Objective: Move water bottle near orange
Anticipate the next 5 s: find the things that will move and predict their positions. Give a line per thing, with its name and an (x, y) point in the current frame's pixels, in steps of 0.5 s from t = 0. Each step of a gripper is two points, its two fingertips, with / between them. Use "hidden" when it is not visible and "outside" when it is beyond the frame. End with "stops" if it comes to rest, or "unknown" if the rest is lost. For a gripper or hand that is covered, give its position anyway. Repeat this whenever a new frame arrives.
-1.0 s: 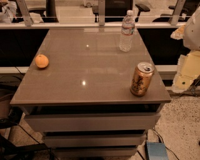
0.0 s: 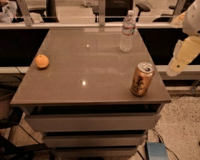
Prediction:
clear plastic water bottle: (127, 32) (127, 32) (127, 32) (127, 32) (127, 32) (127, 32) (127, 32) (125, 32) (119, 31) (104, 31) (93, 34)
robot gripper: (170, 74)/(172, 24) (159, 49)/(168, 9) (148, 37)/(160, 8) (139, 33)/(151, 14) (133, 33)/(141, 19) (127, 34)/(134, 21) (123, 34)/(128, 23) (120, 33)/(124, 25) (114, 32)/(118, 24) (100, 34)/(104, 23) (89, 36)/(93, 26)

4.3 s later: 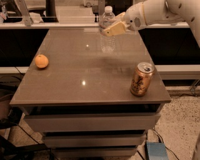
clear plastic water bottle: (108, 31) (97, 33) (85, 36) (75, 38) (65, 41) (56, 44) (52, 45) (54, 46) stops
copper soda can: (142, 79) (142, 79) (142, 79) (142, 79) (142, 79) (142, 79) (142, 79) (141, 78) (139, 78) stops
robot gripper: (104, 33)/(108, 22) (93, 35)/(97, 25) (81, 37)/(85, 27) (71, 39)/(74, 30) (61, 42)/(64, 32) (52, 46)/(54, 35) (48, 47)/(51, 36) (50, 47)/(52, 37) (50, 48)/(52, 37) (52, 54)/(53, 35) (61, 54)/(64, 30)

